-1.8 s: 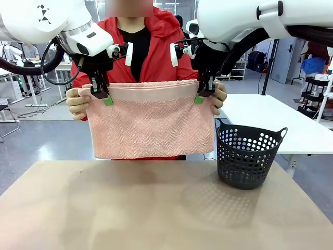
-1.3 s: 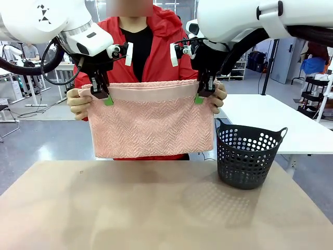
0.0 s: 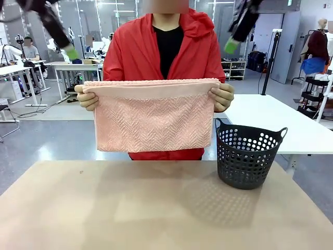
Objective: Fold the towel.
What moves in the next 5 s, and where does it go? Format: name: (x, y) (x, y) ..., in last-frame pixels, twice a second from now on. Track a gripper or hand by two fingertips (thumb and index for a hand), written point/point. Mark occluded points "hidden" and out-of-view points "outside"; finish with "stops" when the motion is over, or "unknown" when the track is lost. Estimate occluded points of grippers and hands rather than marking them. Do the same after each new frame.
pink towel: (154, 115) (149, 151) (146, 177) (147, 186) (147, 186) (152, 184) (171, 183) (173, 183) (171, 184) (159, 208) (154, 218)
hand on the left: (86, 86)/(95, 95) (92, 137)/(91, 144) (101, 170)/(92, 176) (112, 176)/(98, 179) (113, 176)/(99, 177) (126, 166)/(114, 168) (187, 159)/(188, 165) (189, 156)/(191, 163) (181, 147)/(177, 152) (132, 147)/(129, 151) (111, 155)/(107, 159)
hand on the right: (216, 84)/(211, 90) (203, 131)/(205, 139) (192, 164)/(199, 171) (186, 173)/(196, 176) (186, 173)/(196, 176) (188, 172)/(197, 176) (193, 168)/(197, 176) (192, 171)/(197, 174) (179, 168)/(194, 176) (169, 191)/(185, 196) (172, 184)/(182, 189)
robot's left gripper: (73, 57)/(65, 41) outside outside stops
robot's right gripper: (234, 33)/(230, 51) (311, 35)/(290, 47) (315, 41)/(292, 52) stops

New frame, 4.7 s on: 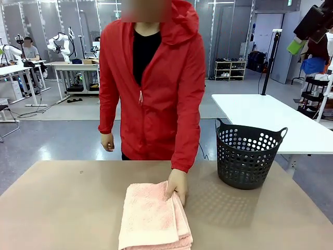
black perforated basket: (247, 155) (247, 155) (247, 155) (237, 147) (228, 131) (242, 117) (257, 104) (260, 101) stops
hand on the left: (113, 147)/(110, 151) (109, 160)/(105, 164) (117, 161)/(113, 166) (137, 161)/(133, 167) (158, 159)/(153, 165) (180, 154)/(176, 159) (203, 149)/(198, 153) (211, 149)/(206, 153) (211, 152)/(206, 155) (213, 149)/(207, 152) (214, 144)/(210, 147)
hand on the right: (165, 199)/(182, 205) (177, 173)/(182, 179) (207, 142)/(210, 147) (226, 118)/(230, 122) (223, 112)/(230, 114) (232, 100)/(236, 105) (242, 89)/(242, 97) (233, 98)/(232, 107) outside outside outside
robot's left gripper: outside outside outside (28, 93)/(6, 88) (70, 155)/(54, 155) (109, 186)/(96, 192) (126, 199)/(115, 207) (132, 208)/(121, 218) (137, 207)/(131, 215) (139, 207)/(136, 211) (138, 206)/(136, 207)

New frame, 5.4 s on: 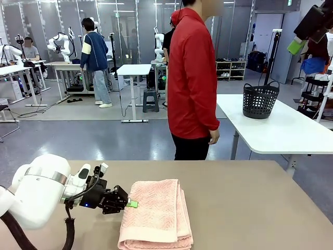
pink towel: (156, 216) (151, 217) (115, 215) (59, 210) (47, 207) (36, 204) (32, 205) stops
hand on the left: (216, 141)/(212, 144) (211, 140)/(207, 143) (210, 140)/(205, 143) (211, 141)/(206, 144) (209, 141)/(205, 144) (208, 141)/(203, 144) (207, 141)/(203, 144) (209, 141)/(204, 144) (211, 141)/(206, 145) (212, 143)/(207, 146) (213, 143)/(208, 146)
robot's left gripper: (137, 207)/(136, 208) (137, 207)/(136, 209) (100, 208)/(99, 210) (42, 198)/(41, 199) (19, 190)/(18, 191) (14, 188)/(8, 193) (2, 183)/outside outside stops

